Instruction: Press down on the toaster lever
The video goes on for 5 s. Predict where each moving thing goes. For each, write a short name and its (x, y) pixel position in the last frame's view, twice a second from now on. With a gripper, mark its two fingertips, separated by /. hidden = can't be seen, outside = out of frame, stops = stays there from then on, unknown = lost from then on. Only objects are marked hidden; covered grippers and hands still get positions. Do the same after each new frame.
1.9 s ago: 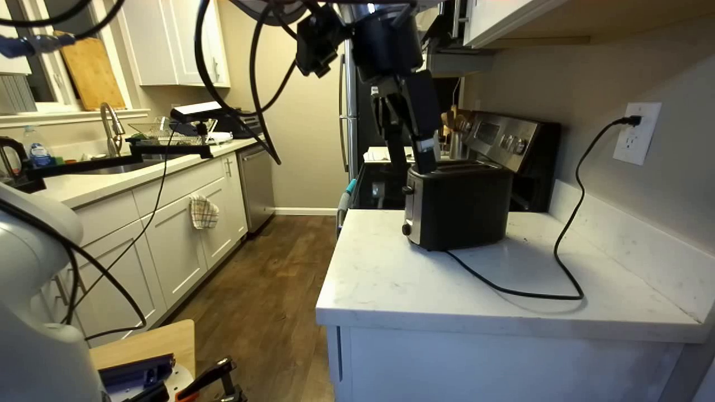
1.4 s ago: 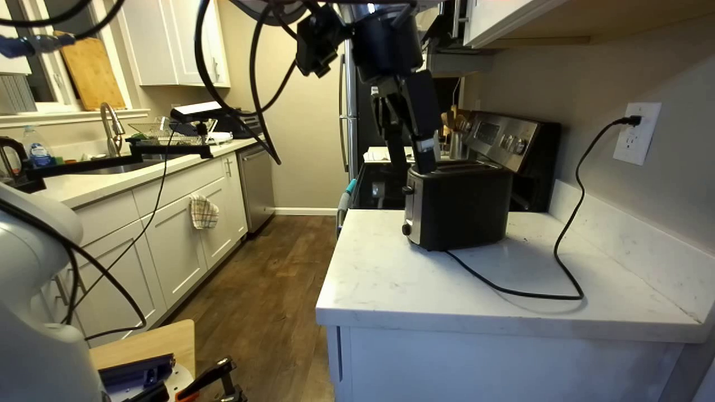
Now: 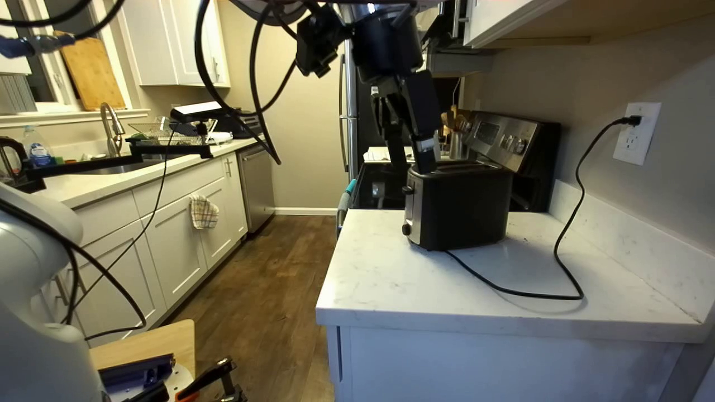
gripper: (427, 171)/(402, 166) (427, 171)/(402, 166) (427, 171)/(402, 166) (427, 171)/(402, 166) (428, 172)/(403, 166) (438, 176)/(412, 167) (427, 153)/(402, 147) (416, 158)/(394, 152) (407, 168)/(392, 162) (405, 170)/(399, 168) (410, 173)/(410, 173)

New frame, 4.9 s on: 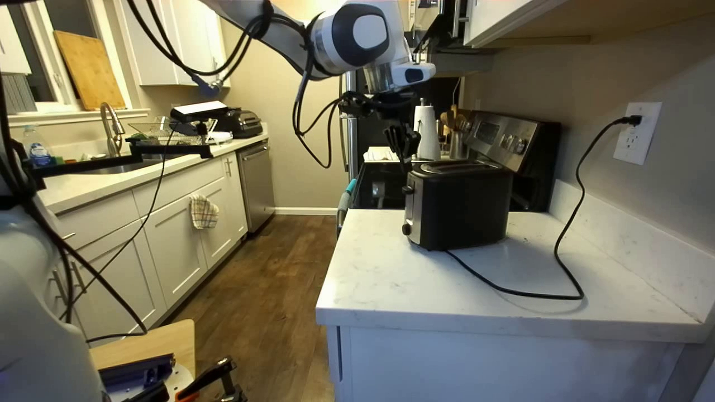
black toaster lever: (408, 190) (408, 190) (409, 190) (409, 190) (409, 190) (409, 190) (409, 190) (409, 192) (409, 196) (409, 205) (408, 211)
gripper: (408, 171)/(408, 171) (415, 175)/(414, 175) (410, 172)/(410, 171) (404, 177)/(404, 177) (405, 185)/(405, 185) (406, 187)/(405, 186) (406, 187)/(406, 187) (410, 192)/(410, 192) (411, 193)/(410, 193) (410, 207)/(410, 207) (410, 215)/(409, 215)

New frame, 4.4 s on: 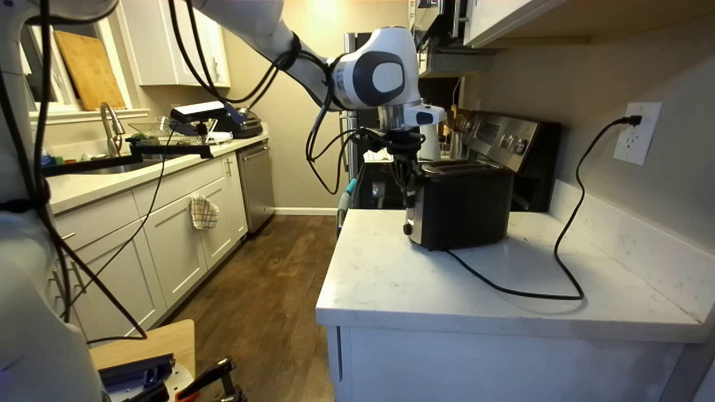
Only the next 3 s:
gripper: (410, 203)/(410, 203) (410, 215)/(409, 215) (409, 217)/(409, 216) (409, 218)/(409, 217) (410, 217)/(409, 217) (407, 215)/(407, 215) (380, 201)/(379, 201)

